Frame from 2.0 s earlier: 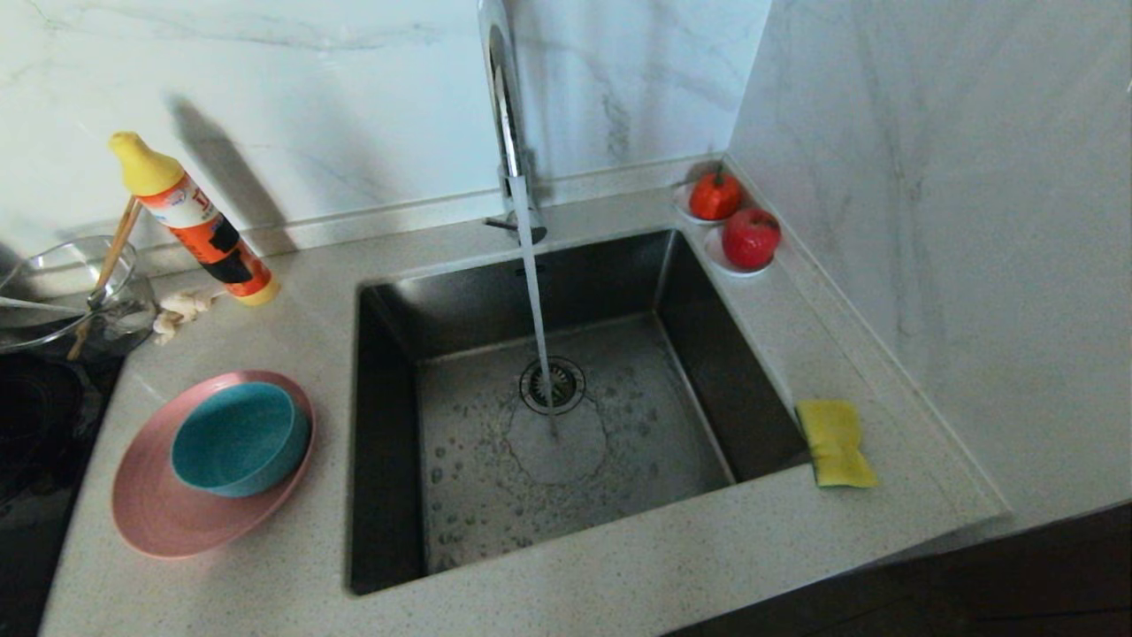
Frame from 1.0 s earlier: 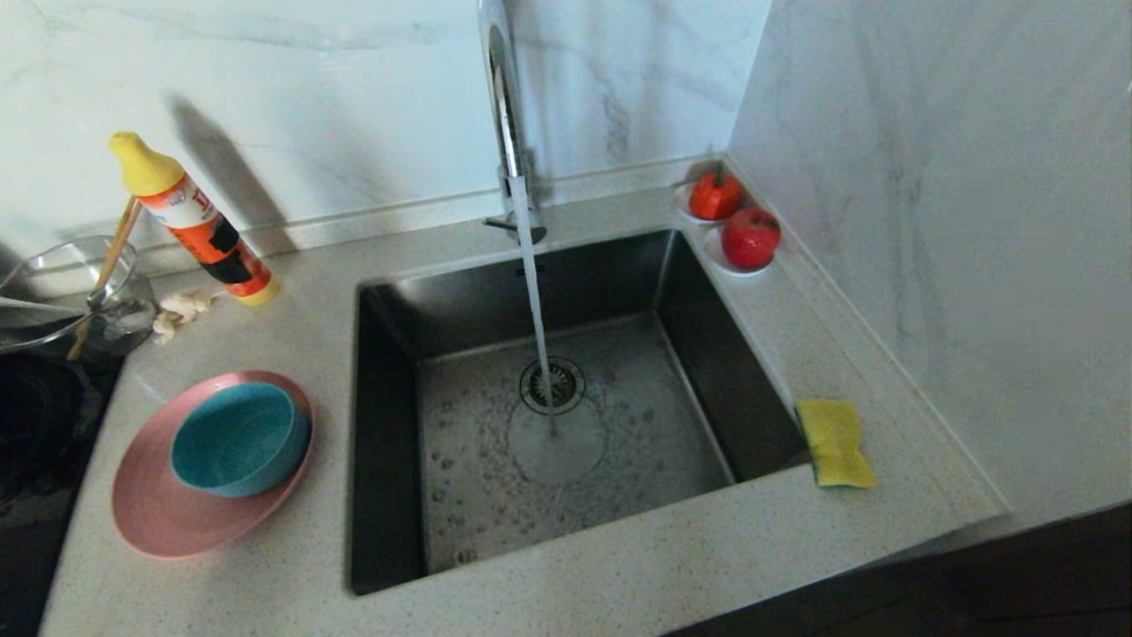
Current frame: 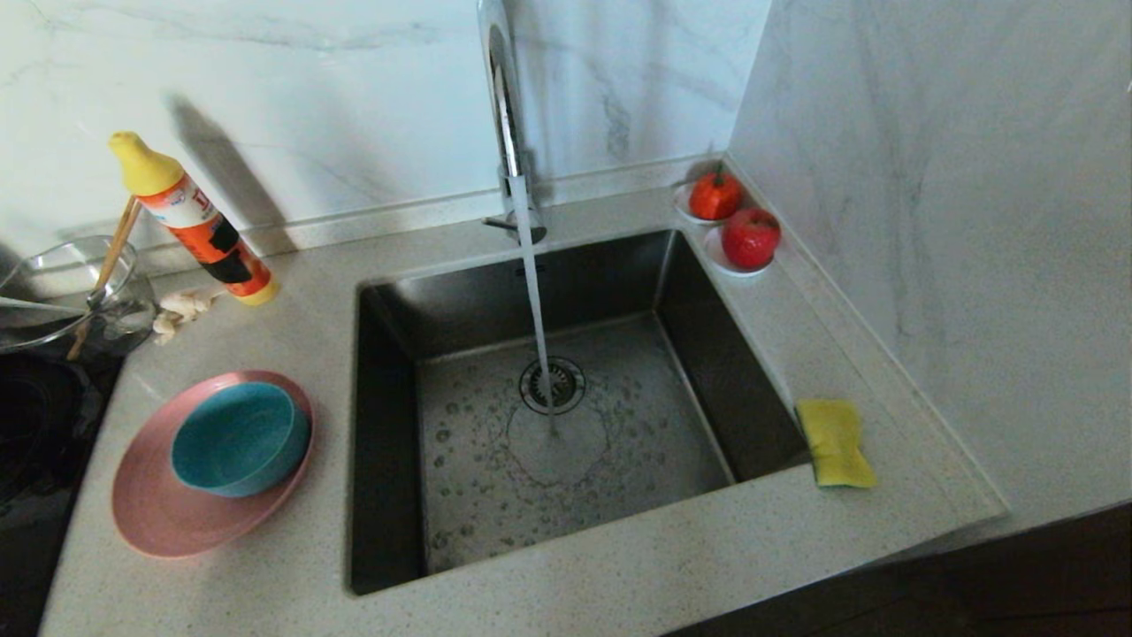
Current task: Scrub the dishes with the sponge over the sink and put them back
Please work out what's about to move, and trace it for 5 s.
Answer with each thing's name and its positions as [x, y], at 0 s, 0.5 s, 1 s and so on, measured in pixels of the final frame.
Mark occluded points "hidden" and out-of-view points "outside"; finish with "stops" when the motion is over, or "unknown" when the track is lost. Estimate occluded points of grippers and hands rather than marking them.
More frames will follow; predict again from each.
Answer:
robot's right gripper: outside outside [1111, 422] [1038, 412] [976, 406] [922, 408] [875, 419] [857, 426] [841, 427] [834, 433] [829, 437]

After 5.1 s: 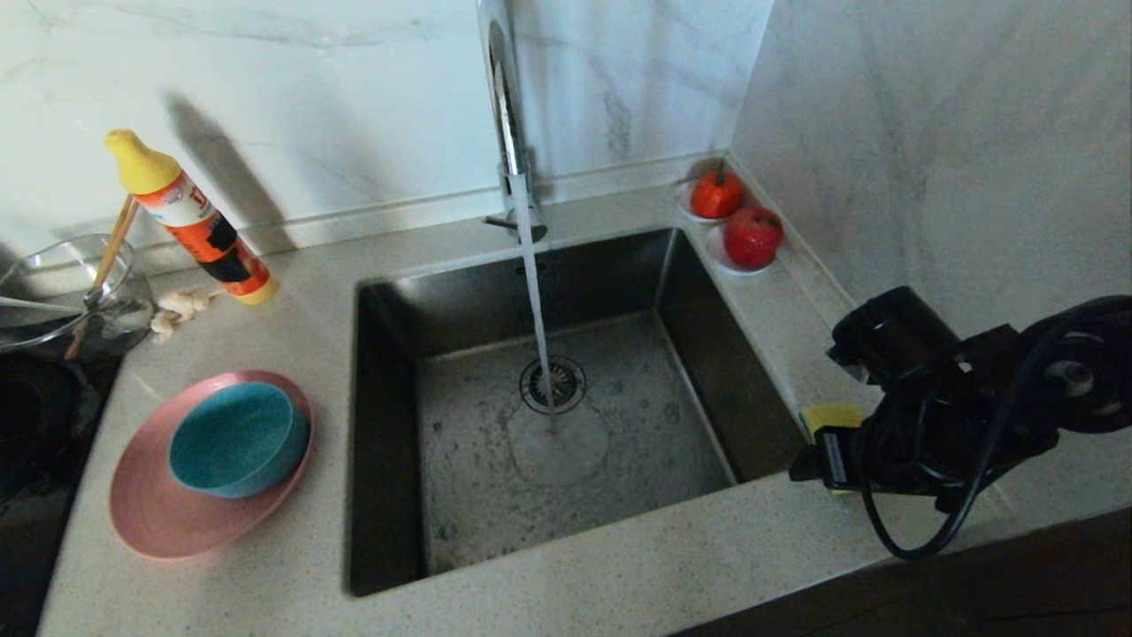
robot's right gripper: [830, 437] [845, 434] [847, 441] [842, 453] [842, 457] [830, 434] [831, 436] [835, 439] [838, 438] [838, 430] [841, 424]

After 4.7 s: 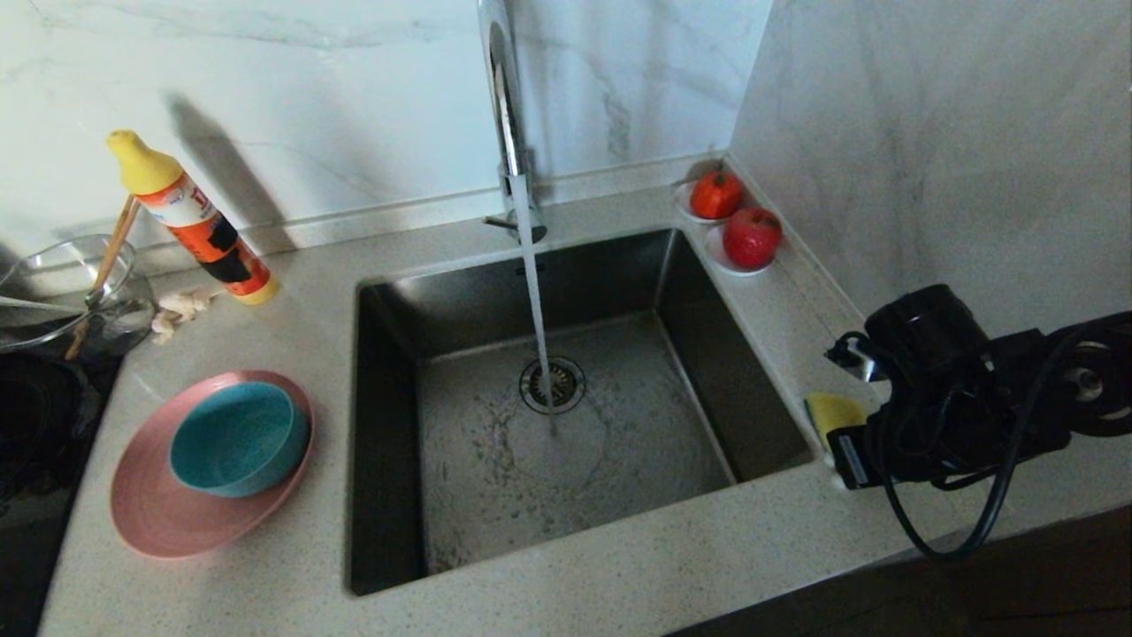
yellow and green sponge: [844, 439] [838, 432] [836, 434] [858, 492] [867, 538] [844, 549] [822, 530] [798, 515] [774, 509] [754, 510] [747, 514]
robot's right gripper: [838, 432] [846, 411] [851, 436] [886, 517] [912, 567] [887, 577] [874, 579] [838, 542] [807, 543] [796, 546] [787, 552]

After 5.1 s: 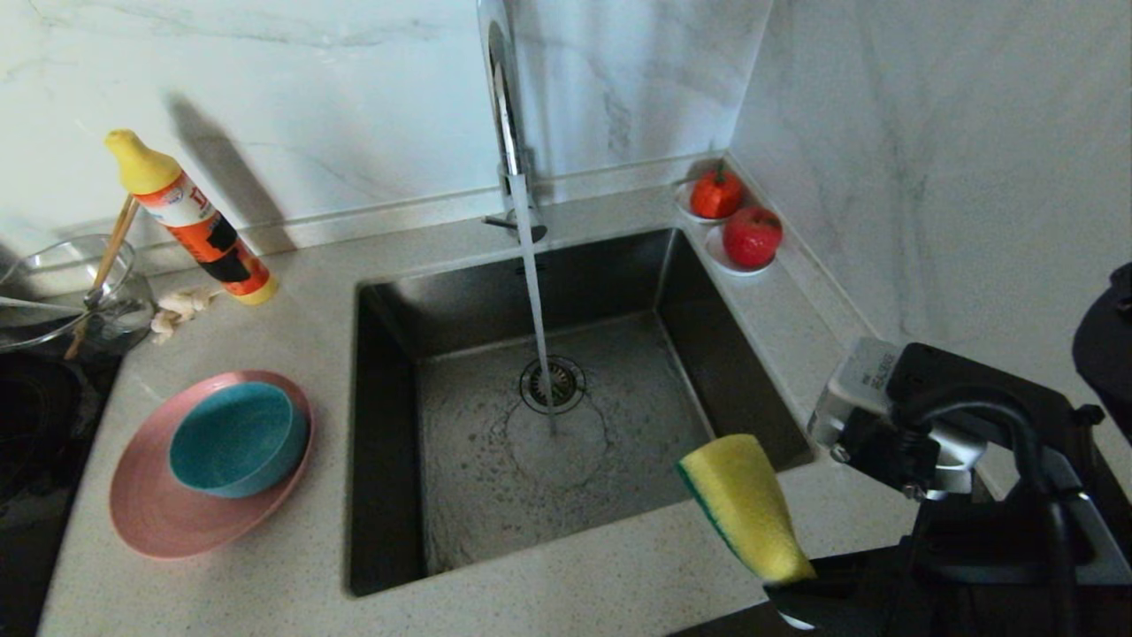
yellow and green sponge: [746, 515] [754, 527] [752, 526] [753, 523] [754, 522] [759, 524] [767, 525] stops
teal bowl: [239, 441] [239, 441] [239, 441] [239, 441] [239, 441] [239, 441] [239, 441] [237, 438] [235, 433] [234, 430] [232, 408]
pink plate: [210, 464] [210, 464] [210, 464] [210, 464] [210, 464] [210, 464] [210, 464] [210, 464] [210, 464] [210, 464] [227, 438]
robot's left gripper: outside outside outside [17, 420] [127, 421] [148, 405] [163, 411] [173, 407] [181, 412] stops
robot's right gripper: [787, 552] [794, 566] [794, 568] [796, 563] [797, 565] [801, 565] [810, 567] stops

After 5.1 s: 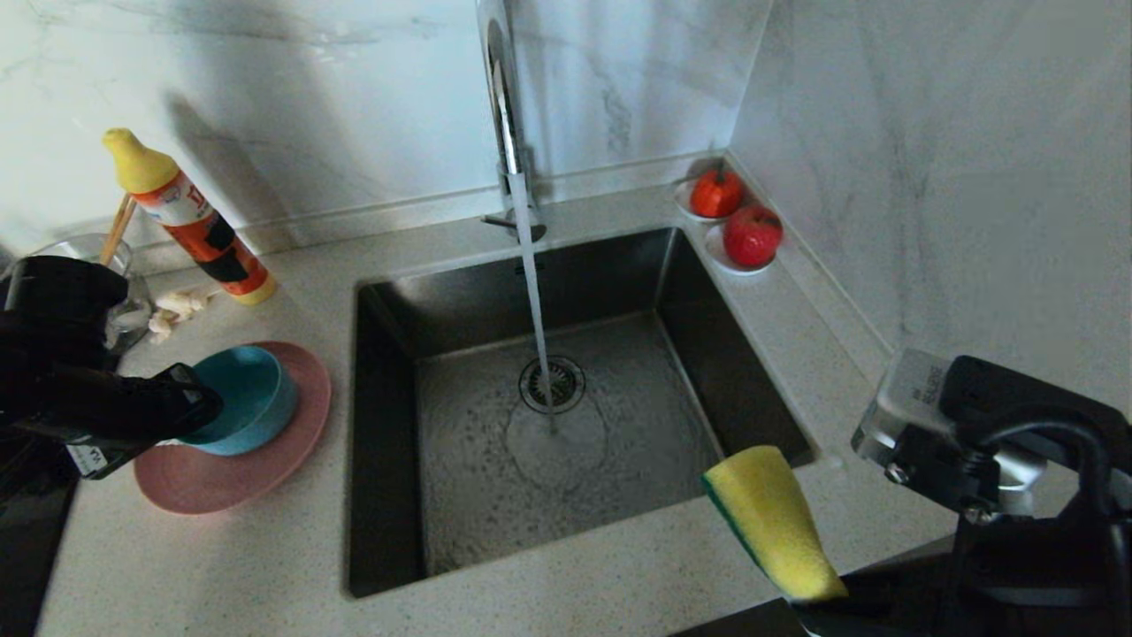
yellow and green sponge: [775, 527] [776, 526] [777, 522] [780, 499] [781, 495] [777, 507] [766, 517] [762, 520] [762, 522] [761, 527] [759, 533]
teal bowl: [232, 400] [222, 380] [196, 336] [263, 274] [384, 282] [454, 310] [490, 324] [505, 318] [518, 315] stops
robot's left gripper: [186, 412] [176, 392] [132, 349] [212, 273] [336, 283] [410, 308] [449, 321] [464, 316] [479, 315] stops
robot's right gripper: [818, 568] [820, 566] [820, 567] [827, 540] [829, 546] [825, 559] [814, 567] [810, 572] stops

